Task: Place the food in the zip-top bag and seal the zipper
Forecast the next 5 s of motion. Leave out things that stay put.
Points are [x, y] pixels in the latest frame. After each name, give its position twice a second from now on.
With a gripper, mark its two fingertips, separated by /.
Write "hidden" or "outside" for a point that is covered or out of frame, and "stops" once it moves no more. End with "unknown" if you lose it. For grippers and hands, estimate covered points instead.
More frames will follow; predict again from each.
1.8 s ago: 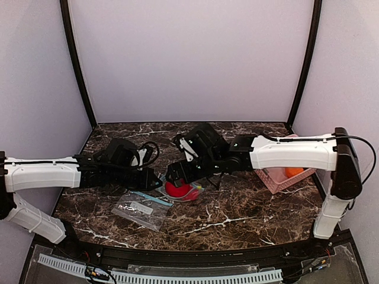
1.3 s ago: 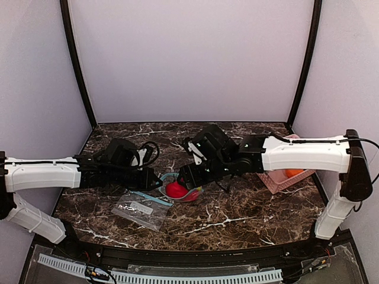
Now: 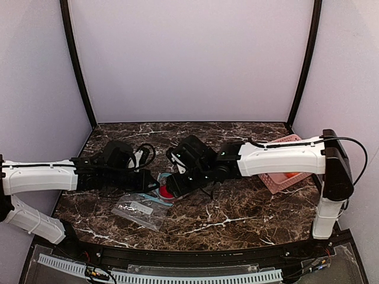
pinkish-red fruit: hidden hidden [187, 191] [191, 190] [196, 190] [191, 194] [190, 195] [188, 196] [185, 199] [190, 193] [190, 196]
left gripper: [160, 185]/[159, 186] [160, 185]/[160, 187] [161, 185]/[160, 187] [162, 182]/[161, 184] [164, 179]/[163, 181] [167, 183]/[164, 189] [168, 188]/[164, 194] [168, 192]/[165, 198] [167, 196]/[165, 201] [165, 199]/[164, 202] [163, 194]/[163, 196]
right gripper: [167, 188]/[176, 198] [173, 185]/[182, 194] [179, 183]/[188, 190] [183, 181]/[190, 187] [185, 180]/[190, 184] [182, 184]/[186, 187] [181, 185]/[184, 188] [179, 187]/[182, 190] [179, 192]/[182, 196] [179, 188]/[183, 192] [182, 188]/[185, 191]

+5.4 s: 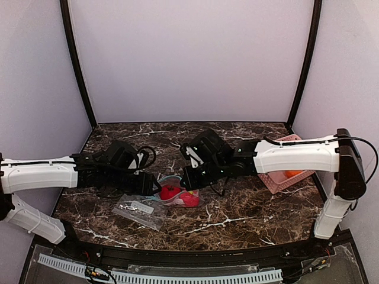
pinkish-red fruit: [189, 199] [188, 200] [185, 205] [186, 205] [187, 204] stops
orange: [294, 170] [294, 170] [294, 170] [294, 170] [294, 170] [294, 170] [294, 170] [294, 170] [294, 170] [291, 171] [282, 175]
right gripper: [184, 188]/[188, 191] [182, 188]/[187, 192] [167, 190]/[178, 196] [167, 192]/[177, 198] [167, 194]/[177, 200] [169, 192]/[179, 198] [174, 180]/[187, 186] [226, 163]/[249, 169] [271, 156]/[297, 161] [281, 162]/[302, 165] [272, 167]/[293, 169]

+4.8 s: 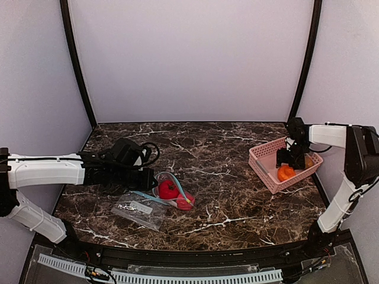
zip-top bag with yellow slider: [173, 192] [173, 192] [173, 192] [172, 191] [167, 191] [165, 191] [165, 191] [166, 192] [167, 192] [169, 193] [172, 194]
red tomato: [168, 189] [168, 189] [168, 189] [167, 189] [162, 188] [161, 188] [161, 188] [162, 190] [162, 190] [164, 191] [166, 192]
pinkish-red fruit: [185, 201] [185, 201] [185, 201] [184, 201] [180, 201] [178, 201] [178, 201] [179, 202] [180, 202] [181, 203] [183, 204]
brown potato: [307, 162] [302, 166] [304, 165] [304, 166] [304, 166] [304, 166] [298, 168] [294, 169] [300, 155] [270, 150] [206, 163]
orange: [286, 173] [273, 177] [273, 178] [276, 179] stops
right gripper: [278, 167]/[298, 169] [261, 165]/[283, 168] [265, 172]/[286, 175] [267, 175]/[287, 177] [275, 164]/[295, 167] [291, 156]/[309, 160] [289, 164]/[307, 165] [287, 167]/[302, 168] [294, 154]/[307, 155] [266, 149]/[274, 153] [202, 165]/[206, 172]

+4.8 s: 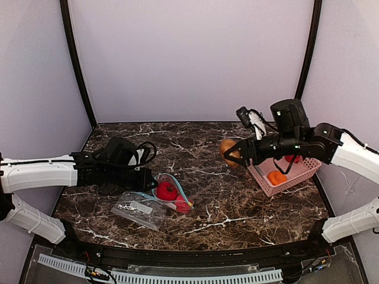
red tomato: [166, 192] [166, 192] [166, 192] [166, 192] [165, 191] [165, 191] [165, 189] [170, 190] [172, 190] stops
pinkish-red fruit: [183, 204] [184, 205] [183, 204] [183, 204] [182, 204] [182, 204] [182, 205] [190, 201] stops
brown potato: [230, 151] [166, 181] [162, 184] [165, 186] [166, 190] [168, 190] [166, 192] [171, 197] [172, 196] [172, 195] [174, 193]
left gripper: [158, 183]/[157, 185] [158, 183]/[157, 185] [157, 183]/[156, 185] [156, 183]/[156, 185] [156, 183]/[156, 185] [156, 183]/[156, 185] [156, 183]/[156, 185] [161, 180]/[158, 185] [161, 191]/[159, 196] [163, 200]/[161, 204] [165, 198]/[164, 201]
right gripper: [226, 151]/[229, 159] [163, 187]/[167, 193] [159, 191]/[166, 196] [162, 192]/[170, 198] [163, 187]/[181, 200] [175, 184]/[187, 195] [174, 183]/[183, 192] [178, 187]/[184, 193] stops

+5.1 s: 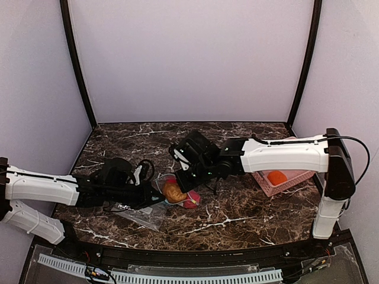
zip-top bag with yellow slider: [178, 192] [178, 192] [177, 191] [176, 190] [173, 187] [172, 186] [171, 187] [170, 187] [169, 187] [172, 190] [178, 195]
red tomato: [174, 188] [174, 186] [172, 185] [170, 184] [167, 183] [164, 184] [163, 185] [163, 185] [162, 185] [163, 188] hidden
pinkish-red fruit: [191, 199] [193, 198] [190, 200] hidden [183, 197] [184, 197] [183, 197] [182, 197] [182, 197] [186, 198] [193, 204]
brown potato: [174, 192] [176, 193] [175, 192] [174, 190] [173, 185] [173, 183] [172, 184] [172, 184] [171, 184] [172, 187] [175, 191]
left gripper: [165, 197]/[165, 199] [166, 195]/[166, 197] [166, 193]/[166, 195] [166, 194]/[166, 196] [166, 189]/[165, 191] [164, 185]/[164, 188] [163, 186]/[163, 188] [163, 187]/[162, 189] [162, 187]/[162, 189] [161, 187]/[159, 190] [170, 184]/[164, 189]
right gripper: [179, 188]/[184, 193] [178, 191]/[182, 196] [175, 195]/[184, 201] [175, 197]/[185, 204] [179, 192]/[191, 200] [198, 201]/[211, 208] [194, 193]/[198, 198] [190, 193]/[193, 196] [190, 193]/[191, 195] [190, 191]/[191, 194] [193, 194]/[194, 197]

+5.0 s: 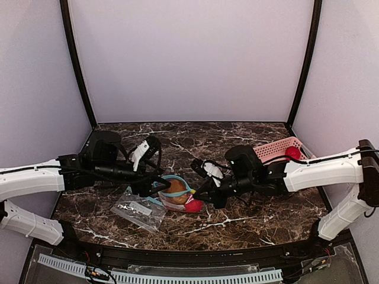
zip-top bag with yellow slider: [179, 195] [181, 200] [184, 202] [184, 203] [183, 204] [183, 205] [183, 205] [182, 206] [181, 209] [180, 211] [179, 212]
red tomato: hidden hidden hidden hidden hidden [172, 208] [173, 208] [173, 210] [173, 214] [172, 219] [172, 220]
pinkish-red fruit: [193, 204] [192, 207] [194, 207] [195, 208] [194, 208] [194, 209] [196, 208] [197, 208] [196, 211] [194, 214] [194, 215]
brown potato: [175, 192] [179, 196] [179, 198] [179, 199] [179, 199] [178, 200] [180, 201] [179, 203] [174, 205] [169, 207] [169, 207]
left gripper: [171, 183]/[165, 189] [191, 189]/[182, 193] [198, 194]/[192, 197] [198, 193]/[194, 196] [198, 193]/[195, 196] [198, 193]/[196, 196] [198, 193]/[196, 196] [196, 193]/[194, 196] [191, 195]/[190, 197] [186, 196]/[185, 198] [185, 197]/[184, 199]
right gripper: [193, 195]/[194, 197] [194, 198]/[195, 201] [197, 198]/[198, 200] [196, 198]/[197, 200] [197, 199]/[199, 201] [199, 199]/[200, 201] [200, 198]/[201, 200] [201, 196]/[202, 200] [201, 194]/[201, 200] [202, 193]/[200, 201] [196, 194]/[194, 203]

